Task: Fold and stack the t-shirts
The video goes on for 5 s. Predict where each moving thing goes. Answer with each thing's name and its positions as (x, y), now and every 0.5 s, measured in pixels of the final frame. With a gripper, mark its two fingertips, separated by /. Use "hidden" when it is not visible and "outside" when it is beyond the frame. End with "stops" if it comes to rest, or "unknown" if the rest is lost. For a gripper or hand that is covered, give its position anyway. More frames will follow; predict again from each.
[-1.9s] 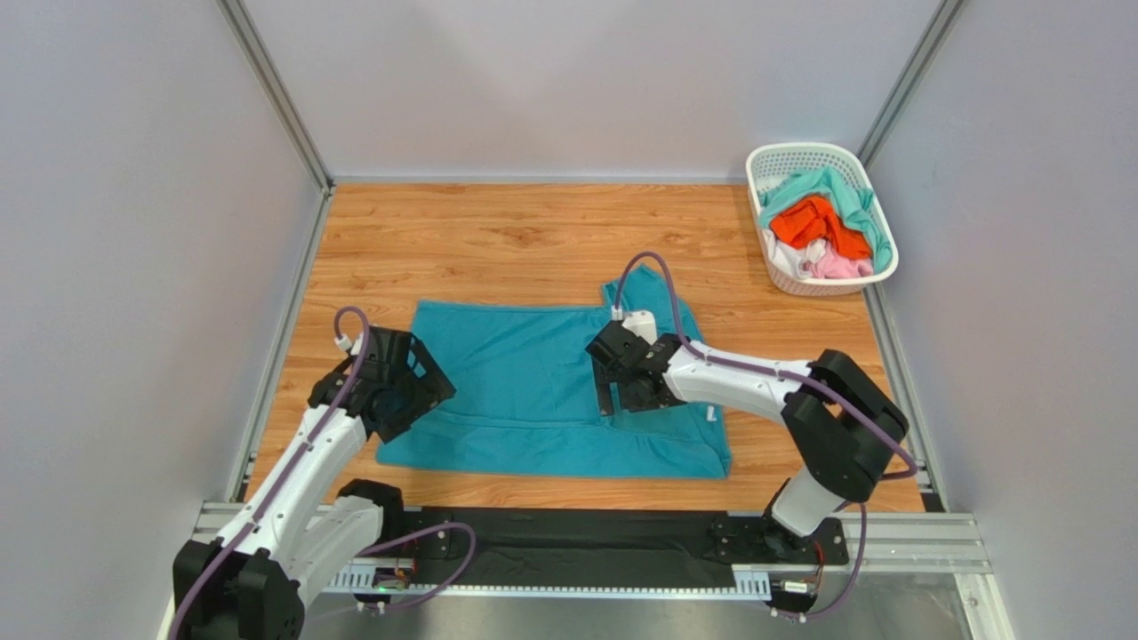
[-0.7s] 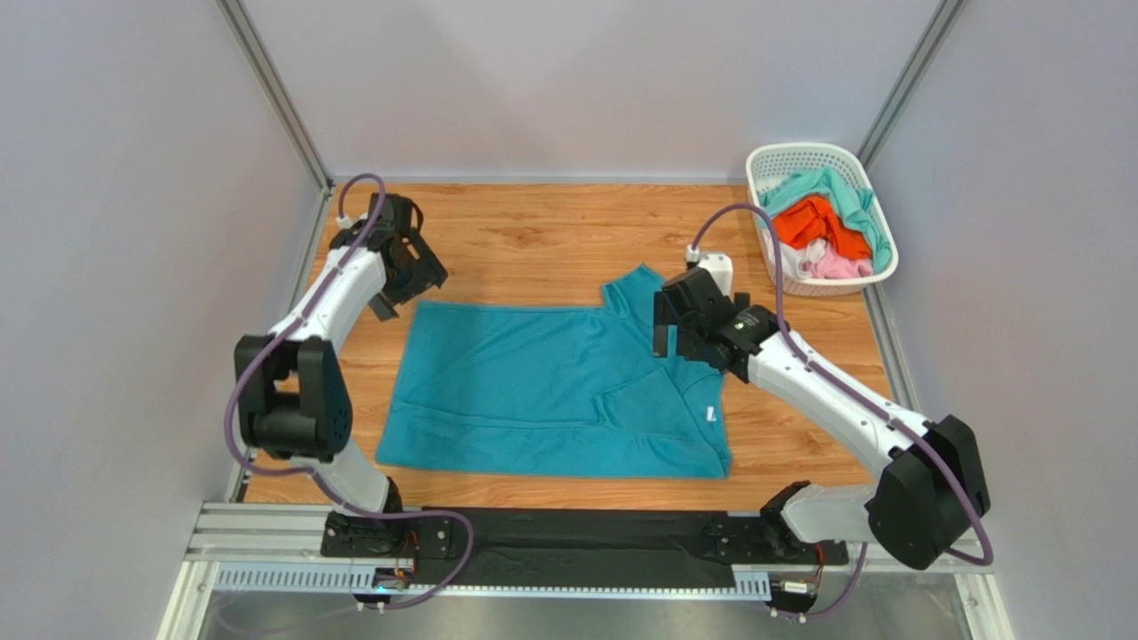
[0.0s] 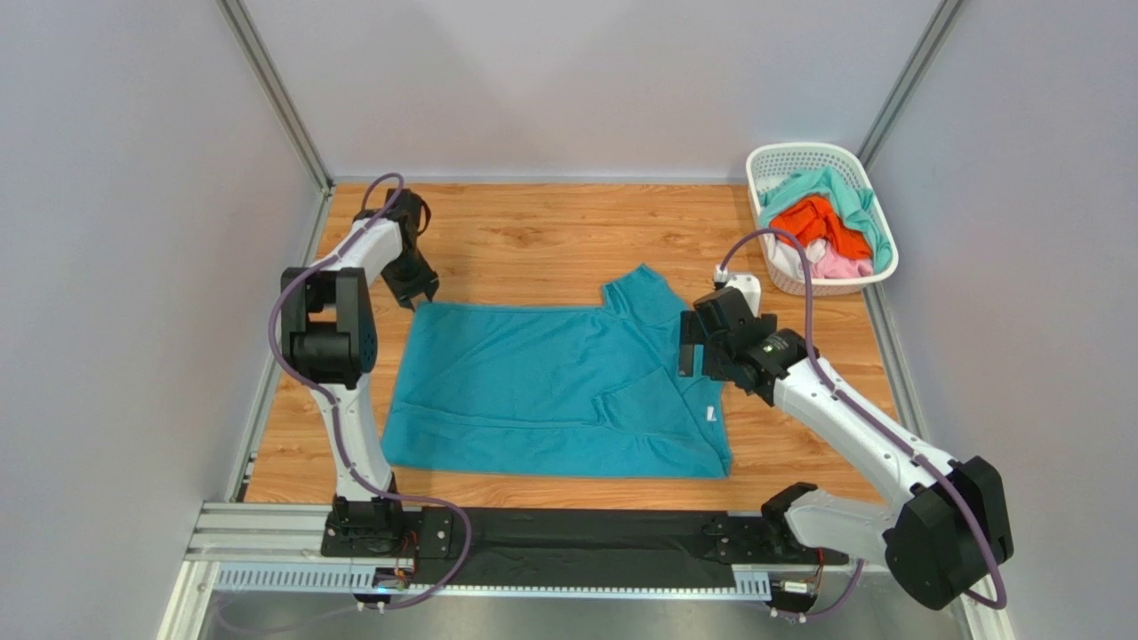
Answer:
teal t-shirt: (562, 386) (562, 386) (562, 386) (562, 386) (562, 386) (562, 386) (562, 390) (560, 403) (560, 413) stops
robot's left gripper: (413, 308)/(428, 300) (425, 309)/(425, 309) (429, 308)/(429, 308) (433, 307)/(433, 307) (428, 307)/(428, 307) (430, 308)/(430, 308) (425, 319)/(425, 319) (420, 334)/(420, 334) (416, 355)/(416, 355) (409, 368)/(409, 368) (411, 394)/(411, 394)
robot's right gripper: (692, 362)/(746, 364) (690, 364)/(745, 365) (652, 287)/(703, 291) (630, 243)/(671, 245) (642, 263)/(662, 264) (656, 271)/(656, 271) (664, 283)/(664, 283) (683, 328)/(683, 328) (685, 376)/(685, 376) (689, 398)/(689, 398) (687, 424)/(688, 424)

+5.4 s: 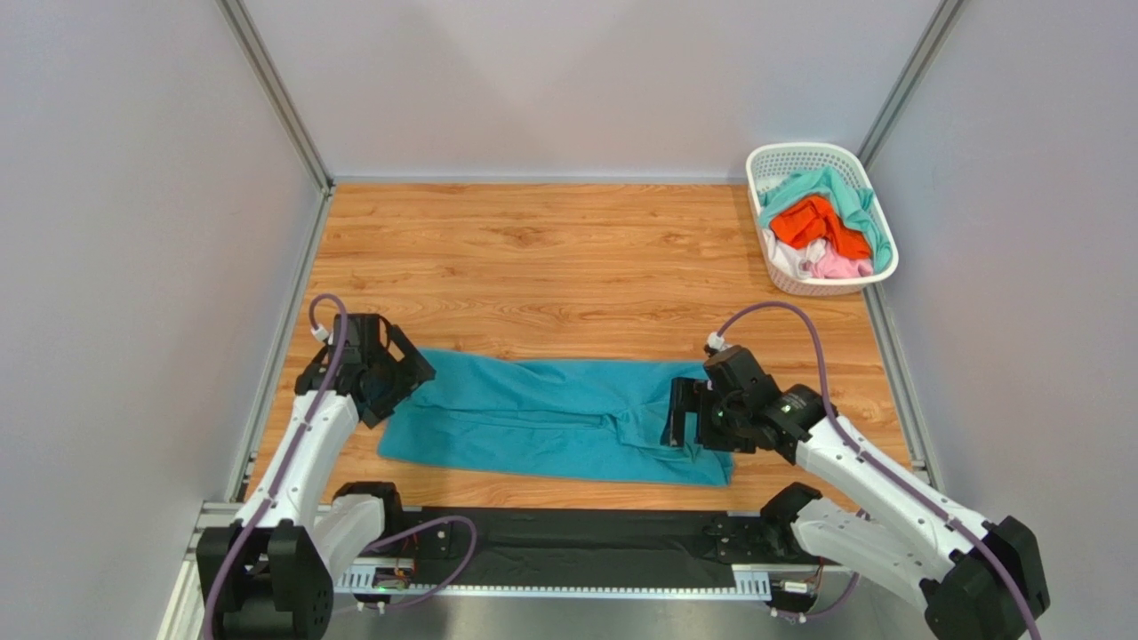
teal t-shirt: (558, 418) (558, 418) (557, 418) (561, 403) (561, 383) (565, 373) (575, 378) stops
robot's left gripper: (392, 409)/(430, 376) (414, 388)/(452, 358) (419, 405)/(460, 379) (418, 406)/(458, 381) (439, 411)/(477, 387) (465, 432)/(502, 410) (500, 461)/(540, 442) (530, 476)/(575, 460) (551, 483)/(597, 470) (588, 474)/(636, 464) (591, 460)/(640, 459)
robot's right gripper: (663, 440)/(711, 445) (645, 411)/(691, 417) (636, 436)/(681, 447) (639, 406)/(683, 420) (632, 343)/(675, 357) (617, 310)/(659, 318) (606, 295)/(647, 302) (584, 267)/(622, 280) (572, 252)/(606, 268) (565, 248)/(599, 262) (574, 224)/(612, 235)

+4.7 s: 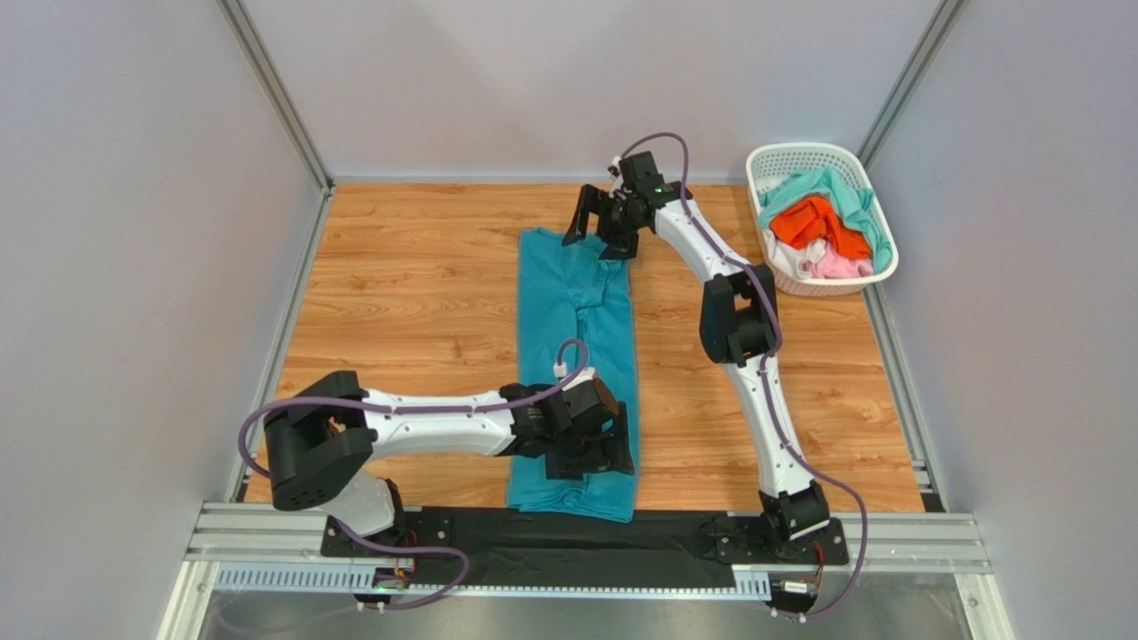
teal t-shirt: (576, 375) (576, 375) (576, 375) (576, 375) (576, 375) (576, 375) (576, 375) (574, 378) (574, 367) (574, 340) (574, 324)
robot's left gripper: (584, 475)/(633, 470) (547, 451)/(599, 450) (466, 474)/(516, 469) (496, 493)/(537, 492) (516, 503)/(533, 502) (522, 512)/(528, 512) (524, 516)/(524, 516) (522, 515)/(522, 515) (531, 479)/(531, 479) (528, 421)/(528, 421) (535, 362)/(535, 362)
robot's right gripper: (567, 243)/(602, 257) (595, 191)/(640, 198) (650, 347)/(701, 351) (635, 434)/(683, 429) (628, 463)/(674, 455) (613, 504)/(657, 489) (607, 521)/(637, 507) (626, 513)/(628, 512) (623, 477)/(624, 476) (627, 410)/(628, 410) (624, 357)/(625, 357)

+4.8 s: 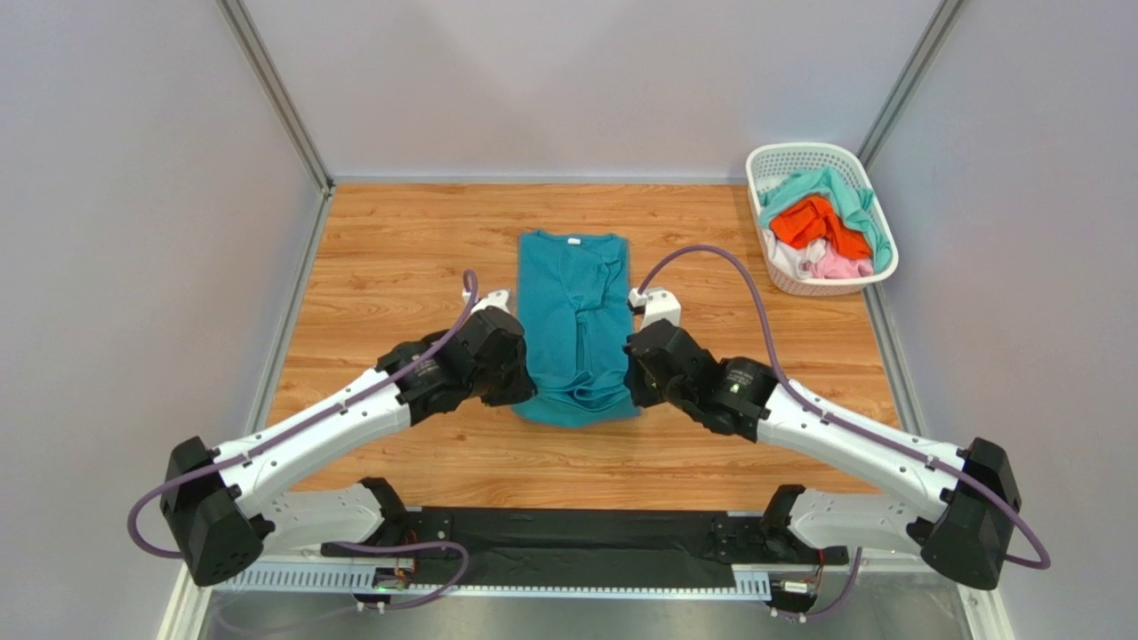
teal t-shirt: (574, 329) (573, 318) (573, 317) (573, 316) (573, 316) (573, 316) (573, 314) (576, 305) stops
robot's left gripper: (535, 389)/(535, 389) (534, 343)/(534, 343) (541, 325)/(541, 325) (544, 323)/(544, 323) (527, 324)/(568, 310) (497, 342)/(540, 328) (465, 400)/(509, 386) (463, 399)/(507, 385) (481, 397)/(523, 385) (508, 387)/(535, 379) (527, 382)/(532, 381)
robot's right gripper: (628, 379)/(629, 379) (623, 340)/(623, 340) (619, 325)/(620, 325) (625, 321)/(626, 321) (605, 308)/(640, 310) (578, 338)/(619, 332) (550, 341)/(590, 335) (548, 308)/(589, 303) (592, 314)/(638, 310) (638, 353)/(684, 354) (627, 358)/(668, 361)

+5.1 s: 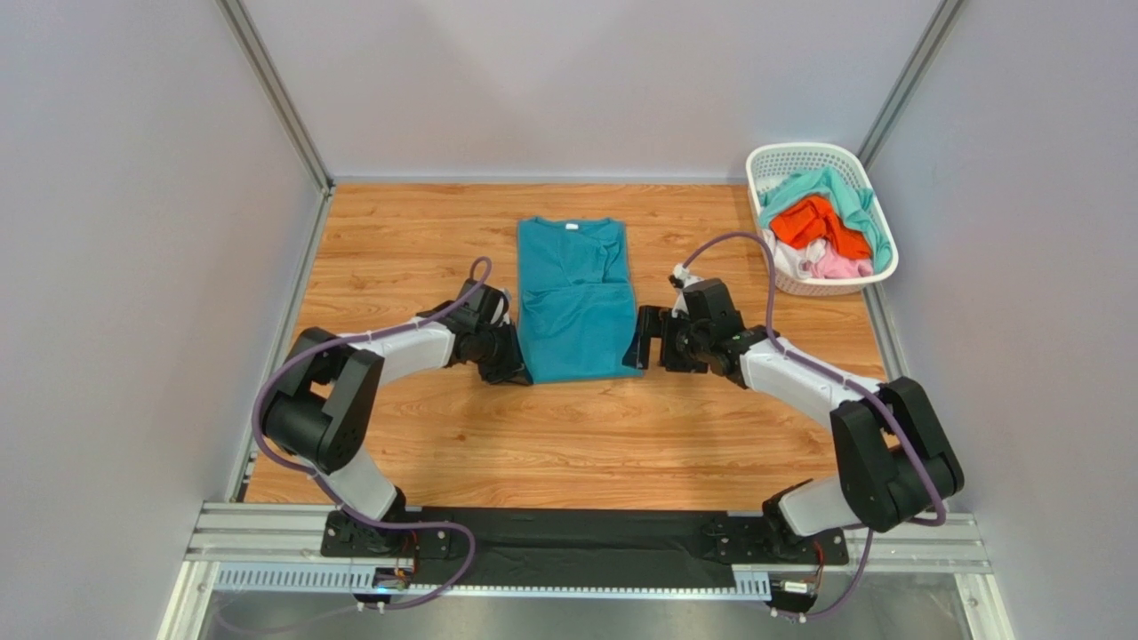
teal t-shirt: (578, 300) (578, 300) (579, 304) (579, 333) (580, 376) (585, 408) (583, 412) (585, 398) (588, 377) (591, 354) (593, 348)
robot's left gripper: (529, 382)/(532, 381) (531, 380)/(531, 380) (532, 381)/(532, 381) (526, 411)/(526, 411) (514, 471)/(514, 471) (508, 461)/(508, 461) (505, 426)/(505, 426) (516, 384)/(516, 384) (521, 349)/(521, 349) (534, 306)/(534, 306) (558, 295)/(558, 295)
robot's right gripper: (625, 359)/(665, 362) (622, 364)/(650, 367) (631, 376)/(637, 376) (634, 405)/(634, 405) (639, 459)/(639, 459) (646, 476)/(646, 476) (644, 470)/(644, 470) (651, 432)/(651, 432) (655, 386)/(655, 386) (655, 333)/(655, 333) (659, 329)/(659, 329)

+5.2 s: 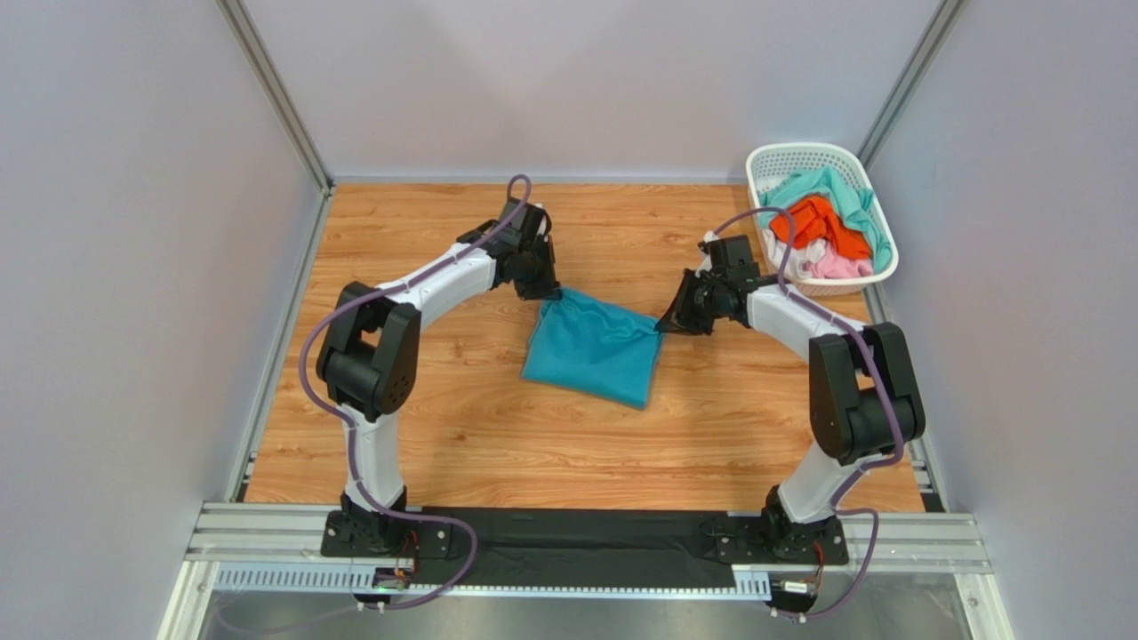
teal t-shirt: (594, 348) (596, 350) (596, 351) (596, 352) (598, 353) (603, 352) (603, 352) (603, 352) (641, 355) (697, 359) (782, 361)
robot's left gripper: (561, 296)/(561, 296) (547, 297)/(583, 292) (555, 295)/(596, 289) (562, 315)/(601, 309) (555, 325)/(594, 318) (489, 322)/(536, 315) (425, 402)/(472, 387) (430, 403)/(477, 388) (436, 402)/(482, 388) stops
robot's right gripper: (658, 326)/(658, 326) (649, 307)/(687, 326) (620, 305)/(657, 320) (618, 316)/(657, 333) (619, 315)/(659, 330) (636, 313)/(683, 321) (642, 359)/(688, 371) (650, 362)/(672, 368) (663, 359)/(664, 359) (754, 363)/(754, 363) (853, 361)/(853, 361)

